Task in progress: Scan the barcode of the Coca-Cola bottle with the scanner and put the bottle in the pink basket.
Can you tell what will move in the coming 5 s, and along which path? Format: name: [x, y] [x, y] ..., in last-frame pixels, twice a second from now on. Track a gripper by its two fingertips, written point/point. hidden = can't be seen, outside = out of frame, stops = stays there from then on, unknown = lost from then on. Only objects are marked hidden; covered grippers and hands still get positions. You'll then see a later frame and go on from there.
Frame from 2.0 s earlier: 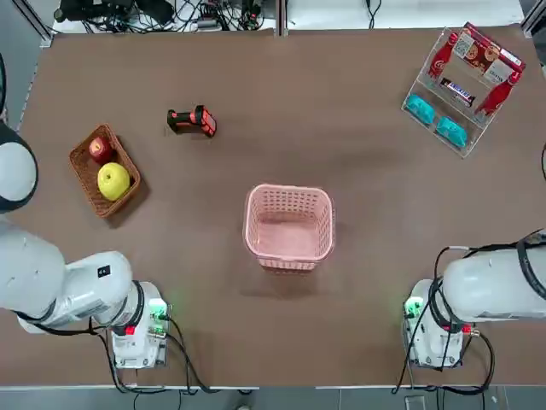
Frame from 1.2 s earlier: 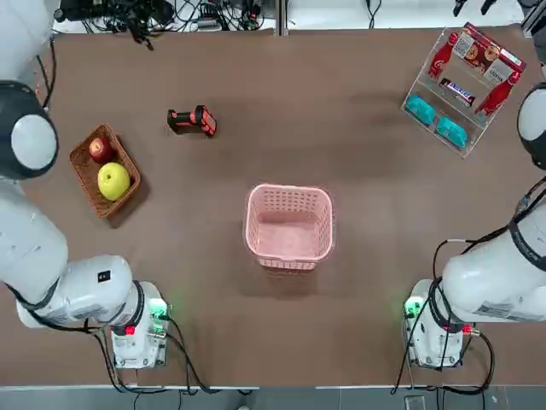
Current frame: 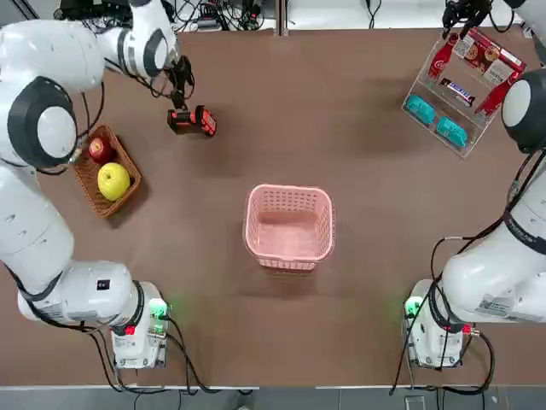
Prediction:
red and black barcode scanner: [193, 121] [193, 121] [193, 121] [193, 121] [193, 118] [194, 113] [198, 104] [202, 69] [224, 54] [237, 48] [247, 51]
red Coca-Cola bottle: [442, 58] [442, 58] [441, 59] [440, 60] [441, 57] [445, 46] [434, 42] [387, 53] [334, 83] [297, 91] [289, 92]
left gripper: [182, 111]/[188, 97] [181, 115]/[187, 100] [181, 119]/[187, 104] [183, 123]/[188, 109] [186, 124]/[189, 111] [188, 119]/[190, 108] [191, 109]/[194, 98] [196, 74]/[199, 63] [217, 58]/[219, 48] [230, 53]/[233, 43] [239, 56]/[242, 46]
right gripper: [444, 38]/[462, 38] [443, 40]/[459, 41] [443, 43]/[456, 44] [444, 44]/[453, 46] [446, 41]/[454, 44] [452, 26]/[460, 29] [440, 20]/[449, 22] [391, 28]/[400, 31] [337, 61]/[347, 64] [303, 72]/[312, 78] [297, 73]/[305, 80]

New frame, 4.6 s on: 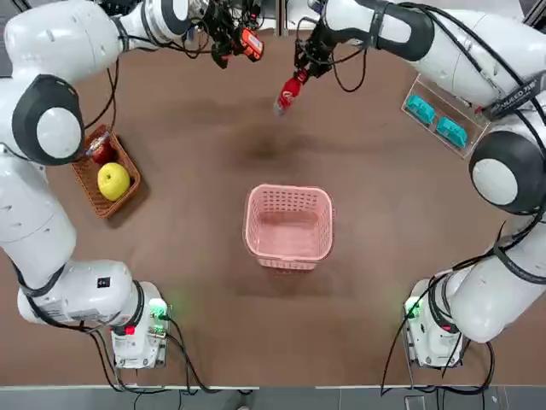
red and black barcode scanner: [240, 47] [248, 52] [245, 56] [244, 55] [244, 54] [244, 54] [244, 53] [244, 53] [240, 57] [231, 66] [201, 81]
red Coca-Cola bottle: [290, 92] [289, 91] [293, 81] [290, 79] [285, 77] [283, 72] [283, 68] [284, 66] [290, 78] [301, 105] [294, 145]
left gripper: [233, 52]/[235, 42] [241, 57]/[243, 47] [237, 61]/[240, 51] [236, 60]/[239, 50] [236, 60]/[239, 49] [236, 59]/[239, 48] [236, 58]/[239, 48] [236, 58]/[239, 48] [233, 62]/[235, 51] [224, 71]/[226, 61] [195, 86]/[197, 76]
right gripper: [296, 74]/[305, 80] [297, 73]/[305, 79] [302, 63]/[309, 71] [300, 60]/[307, 67] [295, 59]/[302, 67] [294, 54]/[301, 62] [294, 50]/[301, 58] [296, 48]/[303, 56] [301, 58]/[308, 64] [307, 81]/[317, 84] [294, 119]/[305, 120]

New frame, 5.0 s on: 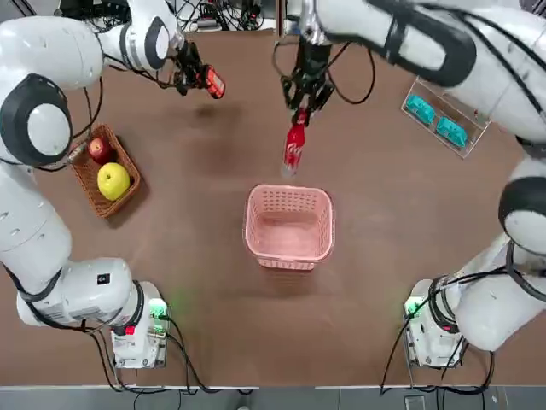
red and black barcode scanner: [201, 81] [193, 95] [192, 106] [192, 110] stops
red Coca-Cola bottle: [294, 145] [276, 198] [272, 199] [280, 206] [282, 208] [283, 218] stops
left gripper: [195, 86]/[197, 76] [187, 100]/[189, 89] [185, 111]/[188, 101] [185, 115]/[187, 104] [183, 116]/[186, 104] [180, 115]/[185, 99] [167, 101]/[174, 84] [126, 71]/[142, 53] [85, 50]/[108, 34] [63, 23]/[78, 12] outside
right gripper: [294, 119]/[305, 120] [270, 177]/[282, 177] [266, 185]/[277, 185] [274, 193]/[285, 193] [275, 195]/[288, 194] [274, 193]/[296, 192] [282, 158]/[306, 159] [329, 77]/[360, 82] [417, 26]/[448, 29] [465, 0]/[495, 2] outside

